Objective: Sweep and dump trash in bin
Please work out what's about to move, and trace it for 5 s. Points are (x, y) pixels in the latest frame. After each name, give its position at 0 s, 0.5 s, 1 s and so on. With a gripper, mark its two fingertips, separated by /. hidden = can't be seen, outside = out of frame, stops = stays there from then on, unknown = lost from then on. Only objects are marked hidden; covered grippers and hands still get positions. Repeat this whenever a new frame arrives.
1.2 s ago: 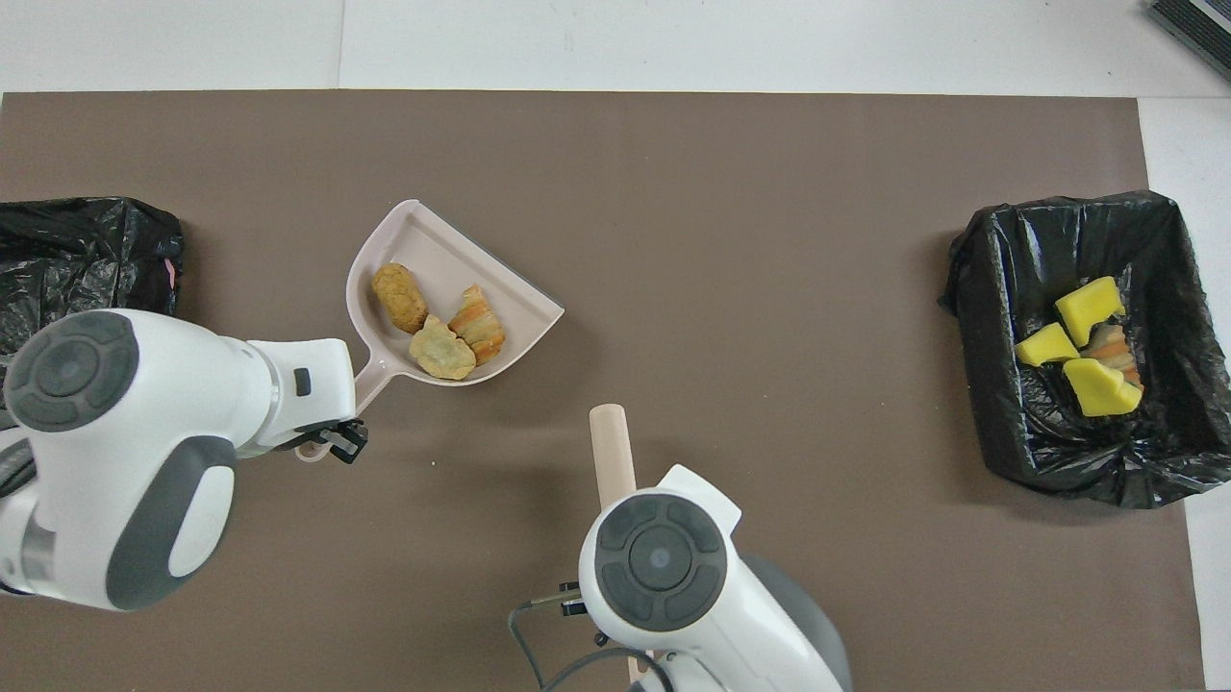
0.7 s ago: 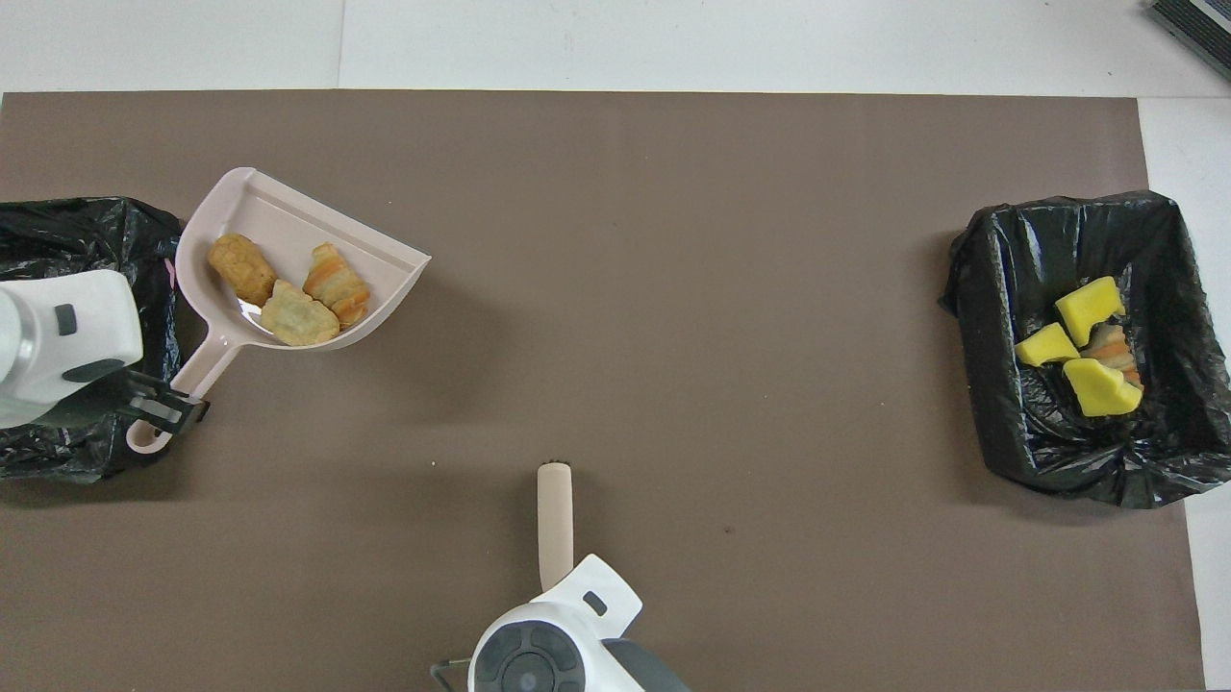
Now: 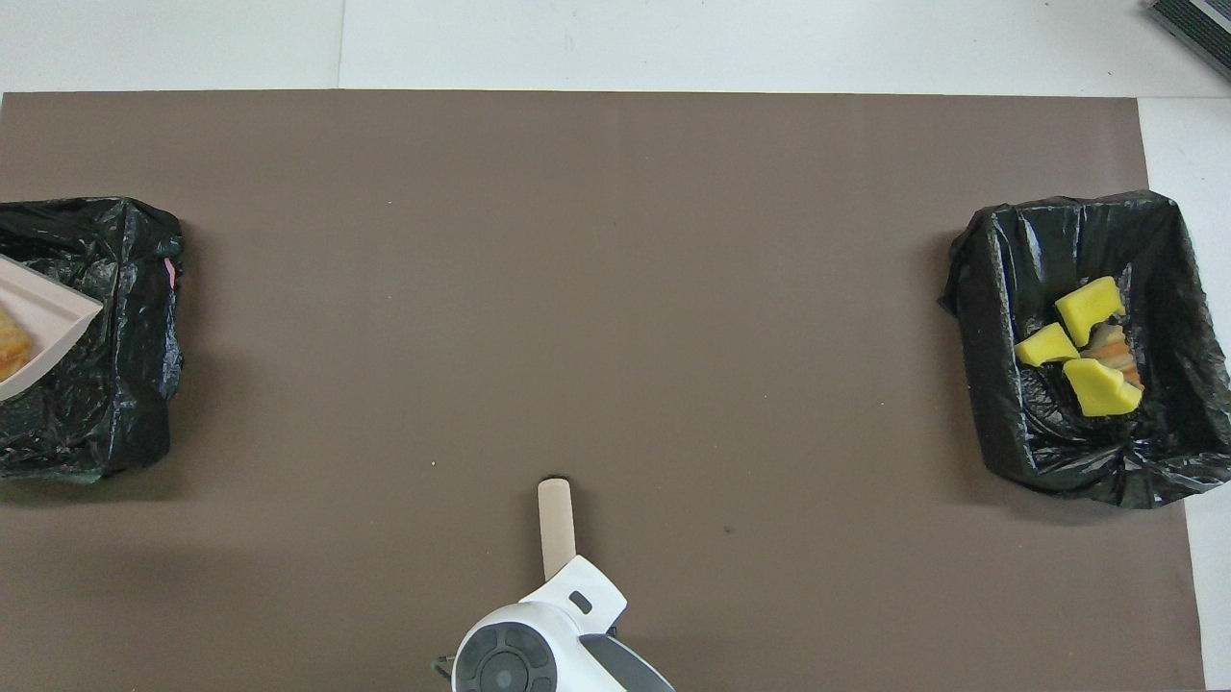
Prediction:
beige dustpan: (15, 331) (5, 381) hidden hidden hidden (67, 258) (256, 210) (471, 209) (540, 242) (573, 270) (569, 281)
orange-striped pastry piece: (6, 344) hidden hidden (15, 392) stops
robot's left gripper: outside outside outside outside outside outside (229, 332)/(196, 326) (478, 328)/(451, 329) (546, 358)/(521, 357) (568, 380)/(544, 380) (584, 385)/(531, 385)
robot's right gripper: (581, 634)/(537, 636) (612, 588)/(531, 593) (722, 500)/(636, 513) (824, 409)/(739, 430) (995, 330)/(910, 356) (1126, 322)/(1034, 332) (1196, 329)/(1095, 337) (1181, 333)/(1080, 339) stops

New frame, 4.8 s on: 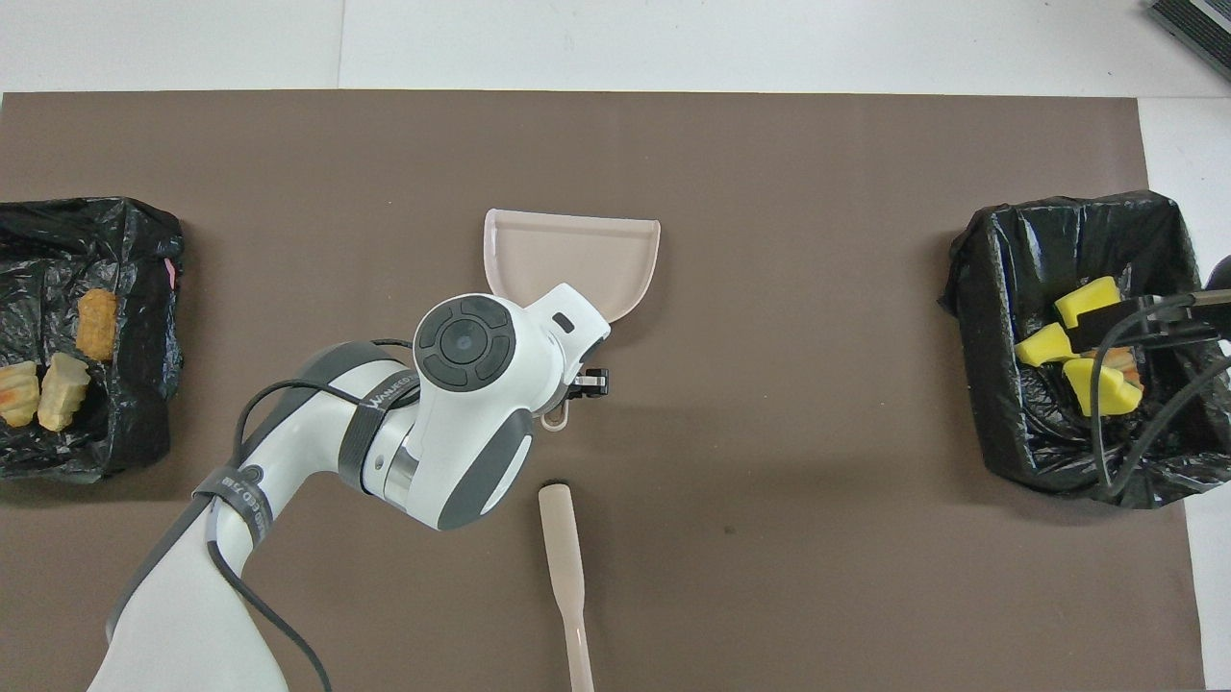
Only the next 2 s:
robot's left gripper: (576, 386)/(541, 386) (564, 362)/(491, 367) (413, 331)/(333, 342) (267, 330)/(183, 334) (155, 332)/(50, 334)

